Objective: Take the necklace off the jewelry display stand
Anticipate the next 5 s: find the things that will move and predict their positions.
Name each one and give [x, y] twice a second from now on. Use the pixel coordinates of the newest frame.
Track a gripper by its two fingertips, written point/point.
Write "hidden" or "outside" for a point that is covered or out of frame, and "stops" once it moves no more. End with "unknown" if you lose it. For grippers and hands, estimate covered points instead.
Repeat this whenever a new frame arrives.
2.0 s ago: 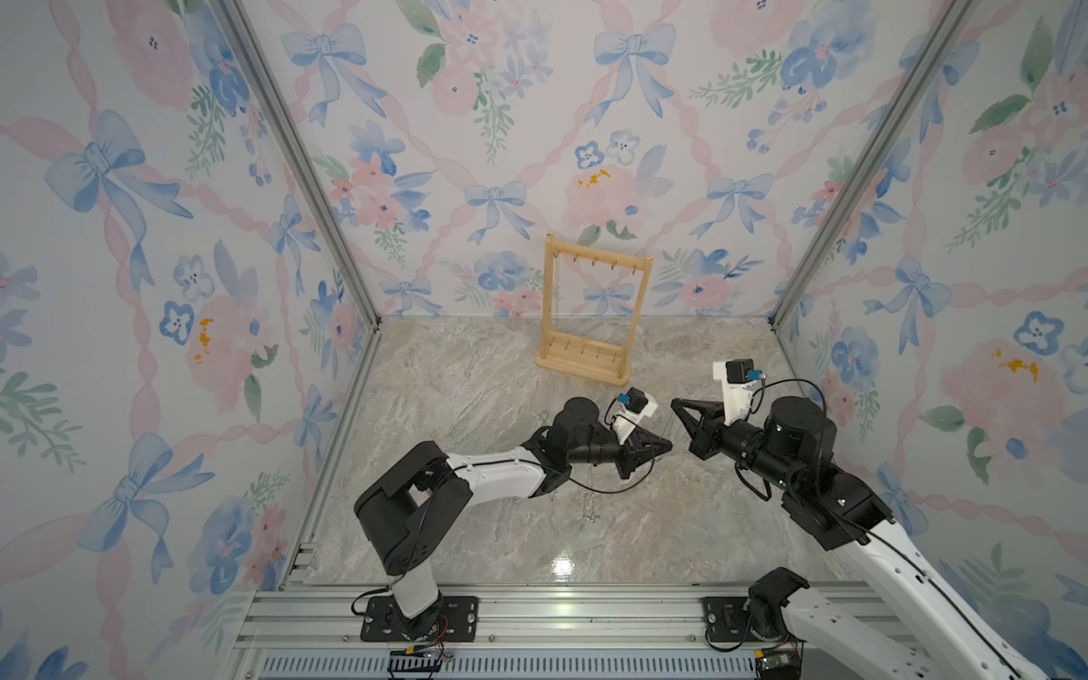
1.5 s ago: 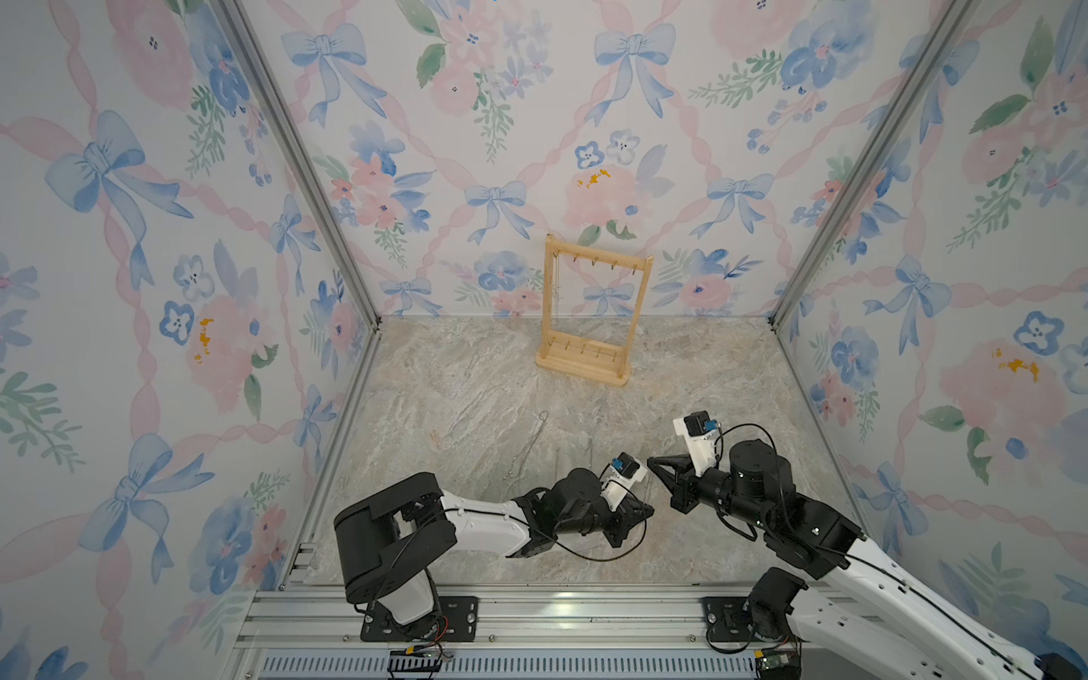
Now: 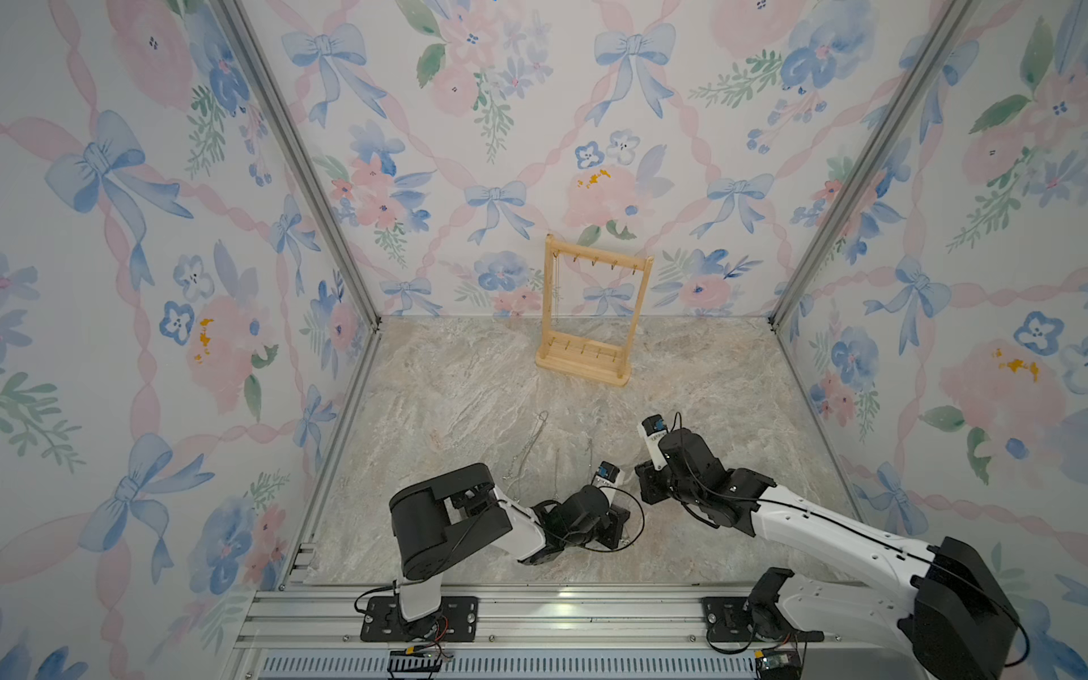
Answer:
robot's right gripper: [637, 470]/[638, 469] [631, 466]/[632, 466] [629, 466]/[630, 466] [633, 463]/[634, 463] [631, 462]/[632, 462] [629, 461]/[630, 460] [628, 461]/[629, 461] [626, 456]/[626, 456] [627, 459]/[628, 458] [624, 452]/[629, 451] [626, 448]/[634, 447]

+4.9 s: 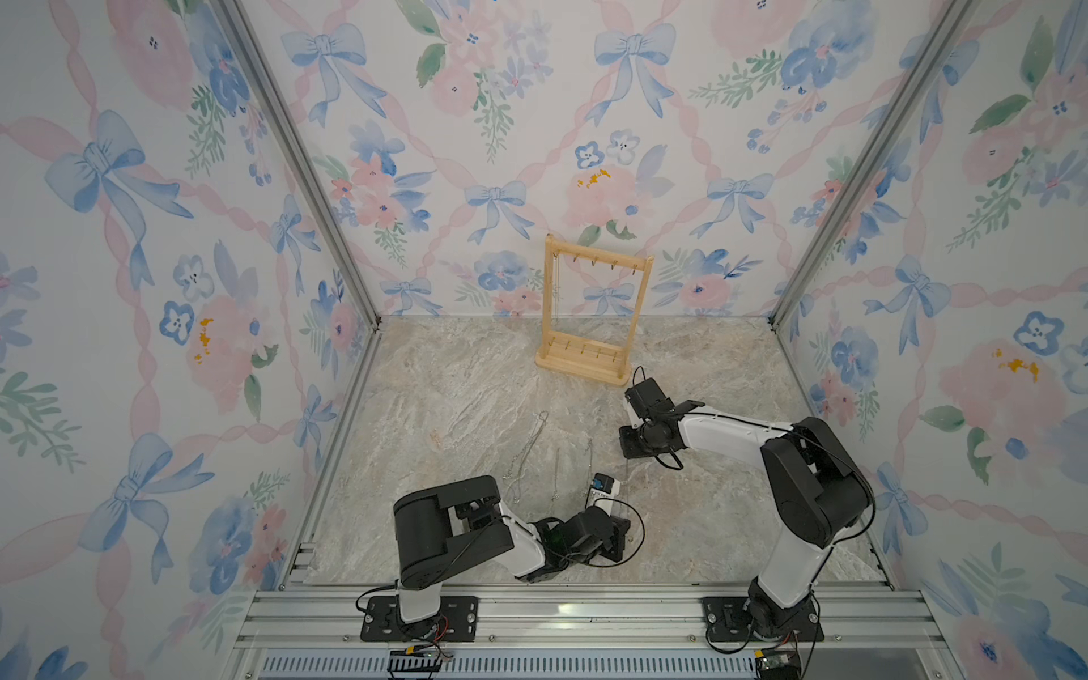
robot's left gripper: [629, 524]/[629, 525] [629, 525]/[629, 525] [629, 524]/[629, 525] [628, 524]/[630, 525] [628, 524]/[630, 525] [631, 522]/[635, 524] [632, 505]/[639, 508] [600, 445]/[624, 454] [539, 423]/[584, 432] [520, 429]/[565, 431] [518, 426]/[563, 428]
robot's right gripper: [626, 448]/[633, 448] [627, 445]/[637, 444] [627, 438]/[641, 438] [627, 431]/[643, 432] [627, 426]/[644, 428] [637, 414]/[657, 417] [663, 418]/[685, 421] [690, 415]/[710, 418] [681, 413]/[695, 413] [628, 377]/[638, 375] [575, 314]/[587, 312]

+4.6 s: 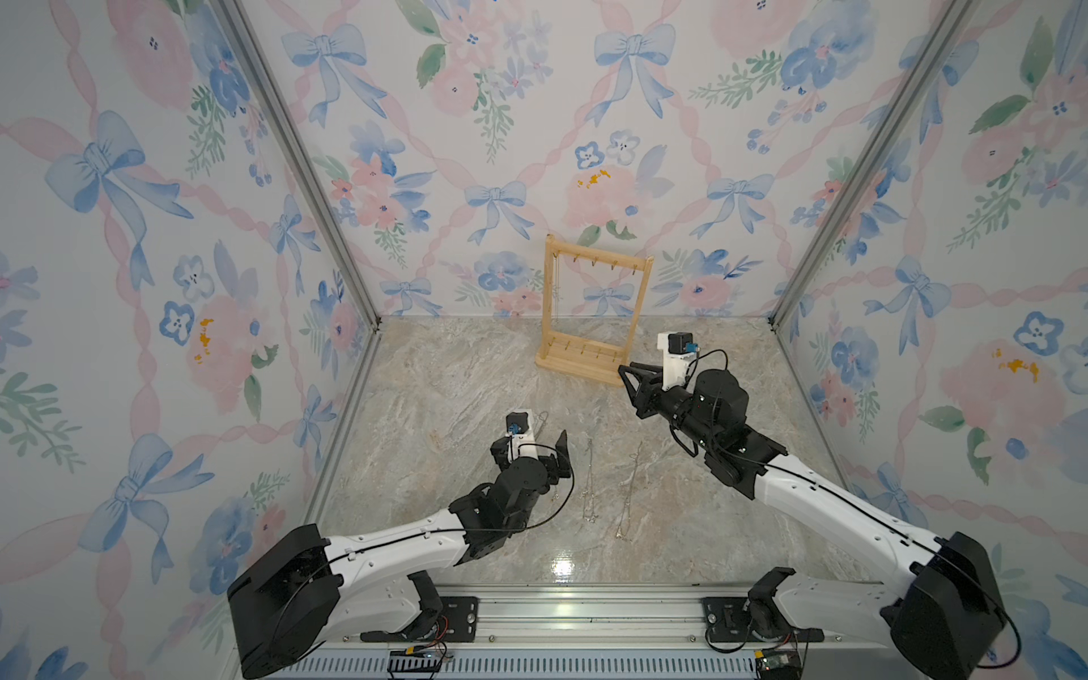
robot's right gripper: [619, 369]/[630, 366] [569, 309]/[582, 307] [550, 286]/[565, 284] [555, 270]/[568, 268] [551, 258]/[561, 256] [551, 260]/[556, 259] [552, 261]/[552, 260] [549, 262]/[550, 262] [546, 263]/[547, 263] [546, 245]/[547, 244] [546, 247]/[546, 247]

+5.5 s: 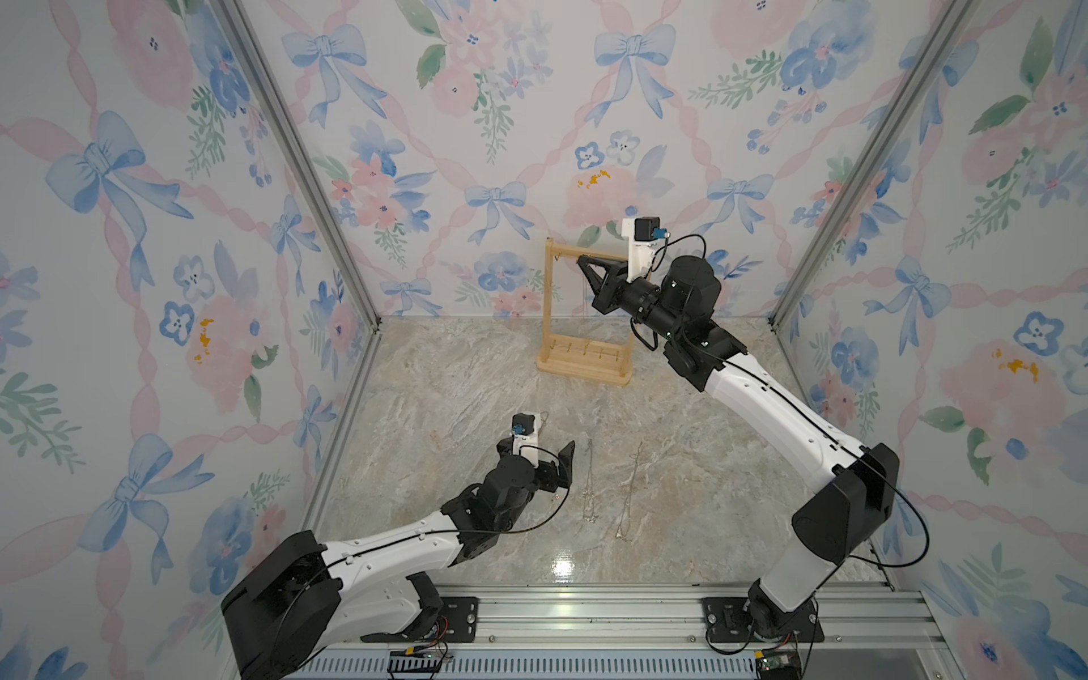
thin gold necklace: [576, 304] [614, 360] [649, 421] [666, 466] [668, 476] [666, 478] [669, 478] [671, 478] [676, 476] stops
robot's left gripper: [531, 433]/[573, 443] [524, 433]/[566, 445] [534, 437]/[571, 455] [570, 448]/[598, 478] [624, 466]/[644, 500] [661, 460]/[676, 494] [680, 462]/[691, 488] [682, 479]/[689, 494] [684, 487]/[686, 492] stops
robot's right gripper: [578, 259]/[579, 259] [629, 320]/[630, 319] [657, 393]/[658, 393] [672, 435]/[673, 435] [672, 449]/[673, 449] [670, 452]/[671, 452] [672, 454]/[672, 454] [674, 451]/[675, 451] stops

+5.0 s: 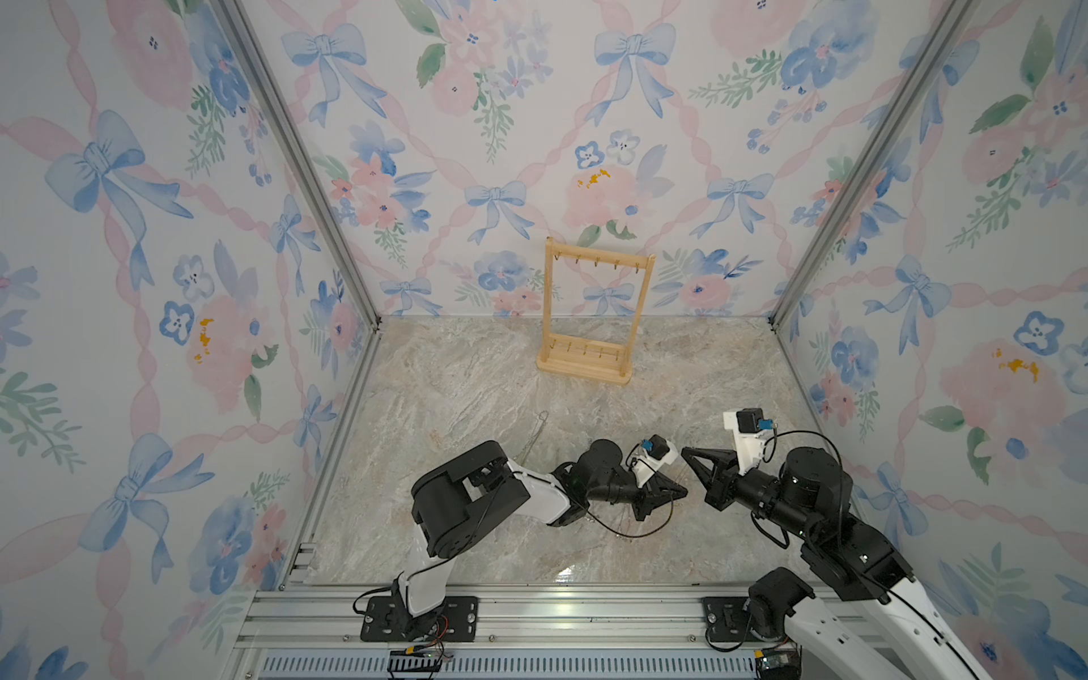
thin gold necklace: [682, 478] [693, 497] [690, 517] [683, 518] [678, 517] [677, 515] [677, 515] [677, 516] stops
robot's left gripper: [686, 495]/[686, 495] [690, 517]/[690, 518] [691, 541]/[691, 542] [690, 543]/[691, 544] [682, 535]/[683, 536] [677, 529]/[682, 532] [673, 525]/[684, 532] [666, 521]/[687, 536] [661, 522]/[686, 539] stops
robot's right gripper: [682, 451]/[683, 451] [697, 461]/[698, 461] [696, 485]/[697, 485] [688, 489]/[689, 489] [681, 483]/[682, 483] [680, 481]/[681, 481] [682, 481]/[682, 481] [681, 485]/[682, 485] [688, 481]/[688, 481] [695, 482]/[695, 483] [701, 479]/[702, 479]

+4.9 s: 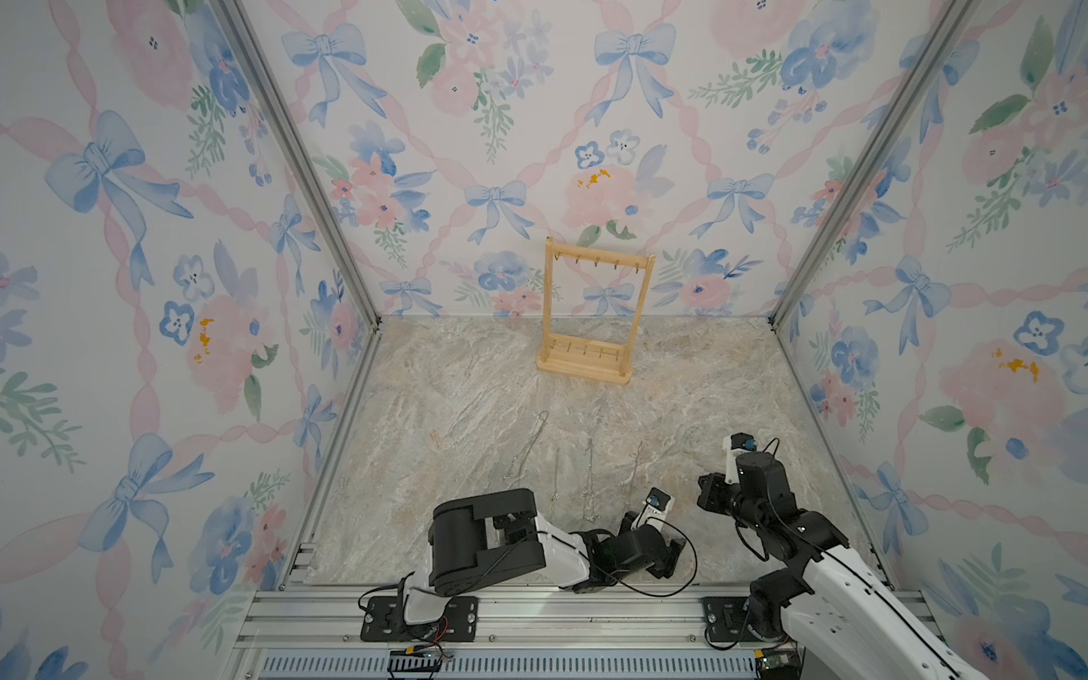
thin gold necklace: [683, 520] [686, 519] [684, 517] [680, 515] [680, 508] [678, 504] stops
robot's left gripper: [654, 522]/[684, 543] [654, 522]/[684, 543] [656, 525]/[678, 540] [671, 533]/[679, 541] [680, 518]/[684, 522] [680, 526]/[683, 529] [679, 526]/[682, 529] [677, 529]/[680, 531] [678, 532]/[681, 534] [673, 527]/[681, 534] [679, 504]/[693, 516]
robot's right gripper: [700, 480]/[701, 480] [706, 475]/[707, 475] [701, 471]/[702, 471] [692, 462]/[693, 463] [688, 454]/[689, 454] [684, 451]/[684, 451] [680, 450]/[684, 451] [680, 446]/[686, 448] [681, 439]/[689, 443] [685, 430]/[698, 434] [712, 420]/[730, 427]

